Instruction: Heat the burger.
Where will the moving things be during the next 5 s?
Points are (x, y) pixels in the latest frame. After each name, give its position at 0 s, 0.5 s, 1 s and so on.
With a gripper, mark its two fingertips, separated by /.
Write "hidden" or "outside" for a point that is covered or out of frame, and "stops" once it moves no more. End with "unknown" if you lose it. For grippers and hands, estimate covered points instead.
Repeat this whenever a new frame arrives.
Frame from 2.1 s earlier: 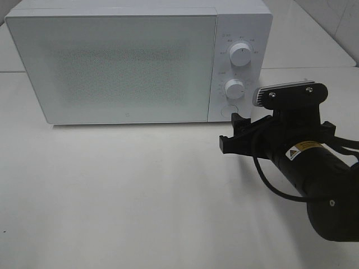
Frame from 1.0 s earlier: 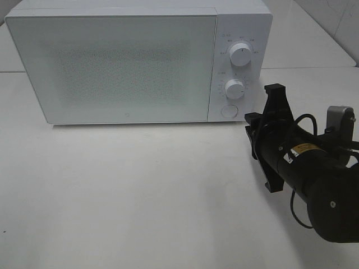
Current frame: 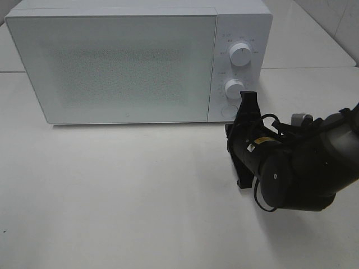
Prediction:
white microwave door: (116, 68) (116, 68) (116, 68) (116, 68) (115, 71) (110, 85) (88, 105) (70, 118) (63, 122) stops
right gripper: (227, 126)/(227, 129) (226, 111)/(226, 115) (227, 108)/(227, 112) (227, 109)/(227, 112) (227, 109)/(227, 113) (226, 108)/(226, 112) (226, 108)/(226, 112) (228, 110)/(228, 114) (230, 115)/(230, 119) (228, 134)/(229, 138) (226, 152)/(227, 156)

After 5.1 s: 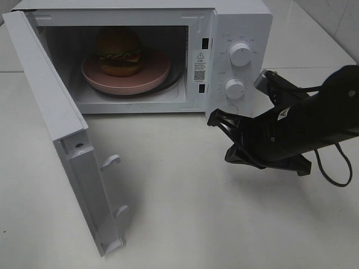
right gripper: (225, 156)/(227, 160) (230, 163)/(232, 166) (230, 155)/(234, 161) (227, 139)/(231, 150) (222, 123)/(226, 142) (216, 106)/(222, 134) (185, 93)/(191, 125) (166, 86)/(172, 116) (147, 80)/(154, 108) (140, 77)/(145, 104) (145, 80)/(149, 101)

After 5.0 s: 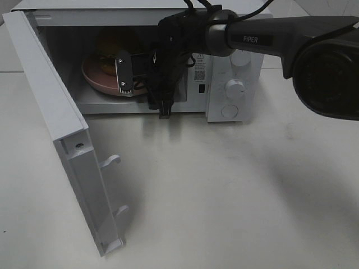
pink plate: (126, 72) (130, 76) (135, 77) (137, 84) (135, 93) (150, 102) (177, 115) (209, 127) (264, 135) (313, 150) (345, 152)
burger: (119, 52) (130, 53) (137, 55) (138, 62) (135, 70) (149, 76) (176, 86) (207, 94) (256, 96) (303, 110) (337, 113)
right gripper: (145, 80)/(149, 101) (147, 86)/(148, 96) (150, 89)/(150, 95) (155, 96)/(154, 102) (160, 105)/(159, 112) (181, 116)/(179, 122) (214, 132)/(213, 138) (250, 149)/(250, 156) (301, 172)/(306, 181) outside outside

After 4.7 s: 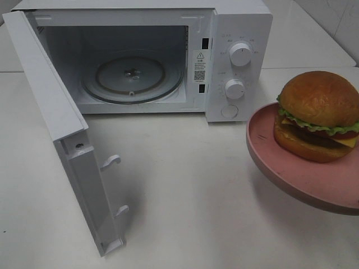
pink plate: (328, 157) (356, 148) hidden hidden hidden hidden hidden hidden hidden hidden hidden
burger: (319, 117) (349, 110) hidden hidden hidden hidden hidden hidden hidden hidden hidden

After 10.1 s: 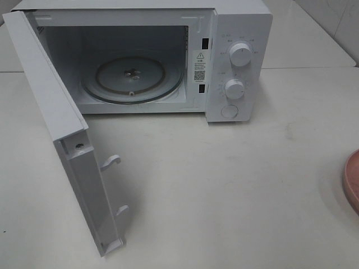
white microwave door: (63, 122) (63, 122) (63, 122) (63, 122) (63, 122) (63, 122) (63, 122) (81, 105) (98, 88) (116, 71) (116, 69)
left gripper: outside outside outside outside outside outside (24, 85)/(27, 91) (54, 77)/(57, 82) (84, 69)/(88, 72) (114, 61)/(118, 63) (141, 69)/(145, 71)

